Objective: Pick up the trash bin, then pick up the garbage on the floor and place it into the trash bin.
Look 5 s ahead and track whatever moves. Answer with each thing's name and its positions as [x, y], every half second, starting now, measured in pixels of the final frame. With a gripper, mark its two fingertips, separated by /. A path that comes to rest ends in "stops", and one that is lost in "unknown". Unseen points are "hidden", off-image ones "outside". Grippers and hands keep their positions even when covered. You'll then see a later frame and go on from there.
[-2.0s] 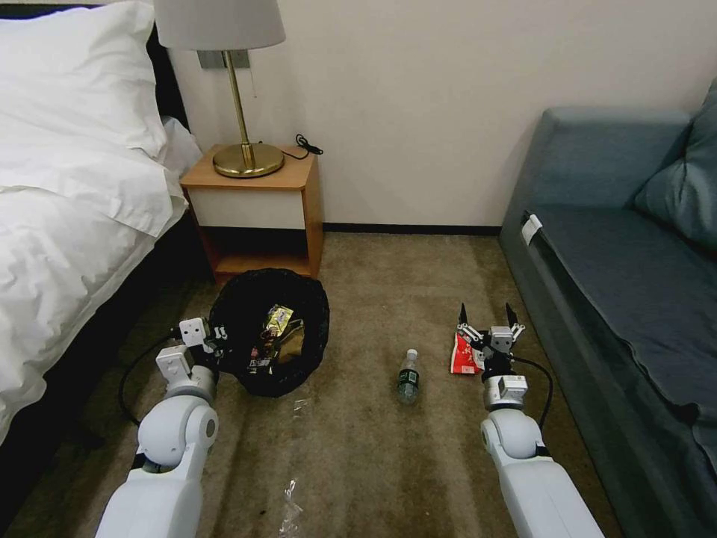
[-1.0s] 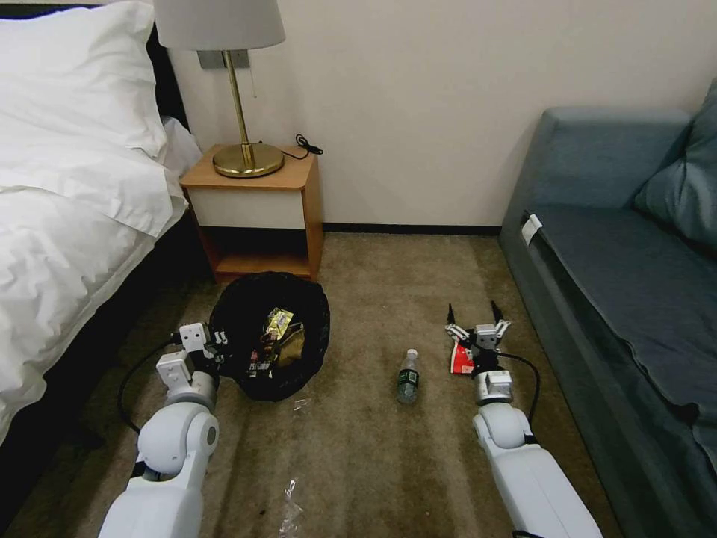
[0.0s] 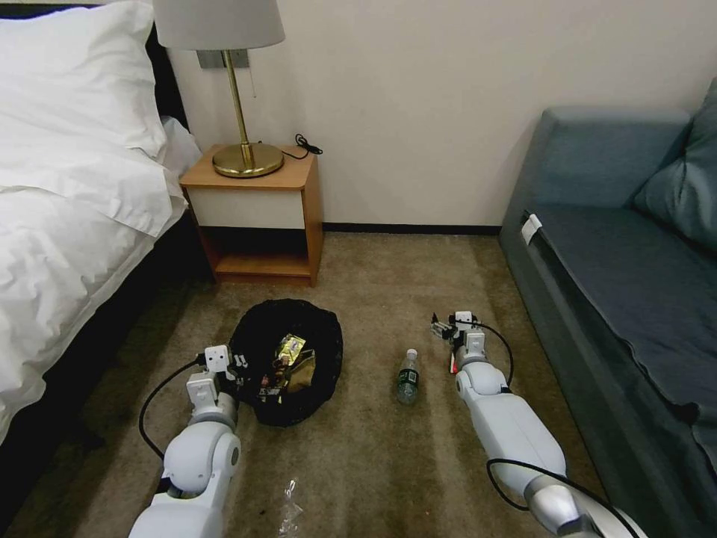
trash bin with black liner: [285, 362] [280, 364] [273, 367] [271, 370] [270, 369] [270, 367] [272, 364] [273, 362] [274, 359] [278, 355] [288, 347]
red and white snack packet: [468, 353] [468, 353] [468, 353] [468, 353] [466, 355] [464, 358] [464, 354] [462, 346] [460, 337] [459, 327] [462, 316]
robot's left gripper: [237, 349]/[239, 349] [229, 349]/[230, 348] [221, 353]/[222, 352] [217, 354]/[218, 353] [217, 353]/[218, 353] [214, 351]/[215, 351] [217, 349]/[219, 349] [218, 348]/[219, 347] [219, 346]/[220, 346] [228, 341]/[229, 341] [239, 334]/[240, 334]
robot's right gripper: [471, 316]/[436, 317] [467, 332]/[433, 332] [473, 345]/[440, 345] [477, 351]/[444, 352] [481, 362]/[452, 362] [470, 362]/[458, 362] [466, 361]/[466, 361] [463, 353]/[462, 353] [459, 343]/[459, 343] [461, 334]/[461, 334] [460, 321]/[460, 321]

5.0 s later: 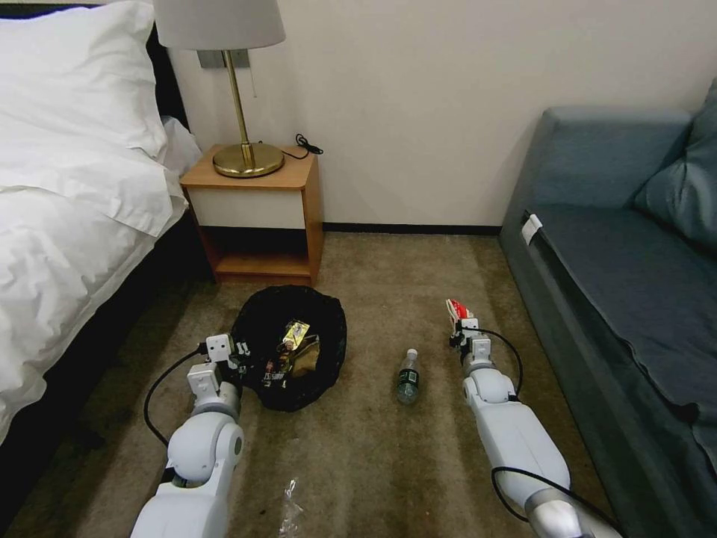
trash bin with black liner: [288, 347] [291, 345] [298, 341] [302, 340] [307, 339] [315, 340] [317, 338] [309, 334] [296, 327] stops
red and white snack packet: [462, 316] [455, 306] [437, 288] [410, 268] [379, 259] [339, 301] [305, 362] [297, 357] [287, 351] stops
robot's left gripper: [239, 334]/[240, 334] [244, 331]/[245, 331] [253, 327]/[254, 327] [253, 328]/[254, 327] [261, 326]/[262, 326] [270, 327]/[271, 327] [276, 324]/[277, 324] [264, 316]/[265, 316] [249, 316]/[250, 316] stops
robot's right gripper: [460, 321]/[460, 321] [453, 312]/[453, 312] [437, 290]/[437, 290] [411, 270]/[411, 270] [379, 259]/[379, 259] [349, 265]/[349, 265] [335, 278]/[335, 279] [380, 280]/[371, 283] [416, 311]/[386, 313] [418, 333]/[379, 335] [415, 357]/[379, 358]

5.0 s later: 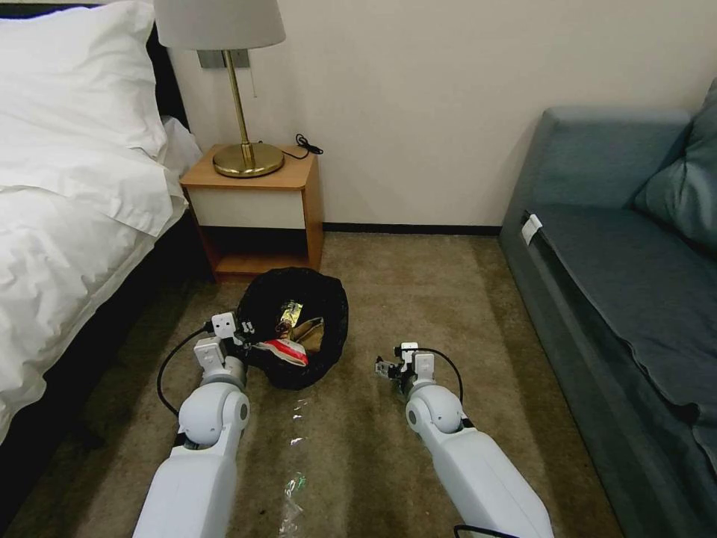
plastic bottle with green label: [409, 378] [409, 378] [409, 378] [409, 377] [410, 371] [409, 342] [409, 313] [366, 286] [324, 283] [308, 311] [306, 331]
robot's right gripper: [415, 357]/[379, 358] [424, 369]/[390, 369] [428, 365]/[394, 366] [430, 370]/[397, 372] [421, 377]/[401, 377] [416, 373]/[408, 373] [416, 316]/[407, 316] [372, 284]/[363, 285] [316, 283]/[306, 285] [321, 293]/[298, 299] [334, 286]/[290, 296]

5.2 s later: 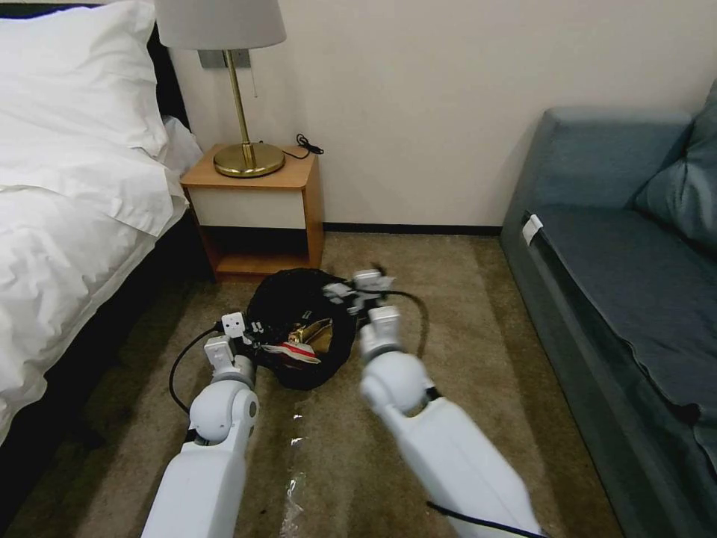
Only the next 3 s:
trash bin with black liner: [301, 328] [281, 306] [258, 310] [267, 308] stops
red and white snack packet: [292, 352] [280, 331] [262, 333] [269, 330] hidden hidden hidden
plastic bottle with green label: [306, 333] [286, 315] [266, 316] [277, 314] hidden hidden hidden
robot's left gripper: [254, 316]/[255, 316] [237, 303]/[238, 303] [216, 313]/[217, 312] [229, 312]/[230, 312] [225, 313]/[235, 304] [207, 310]/[234, 288] [166, 296]/[214, 290]
robot's right gripper: [376, 264]/[331, 269] [490, 289]/[443, 284] [511, 325]/[463, 318] [519, 340]/[472, 332] [509, 340]/[462, 333] [499, 339]/[453, 333] [526, 307]/[477, 303]

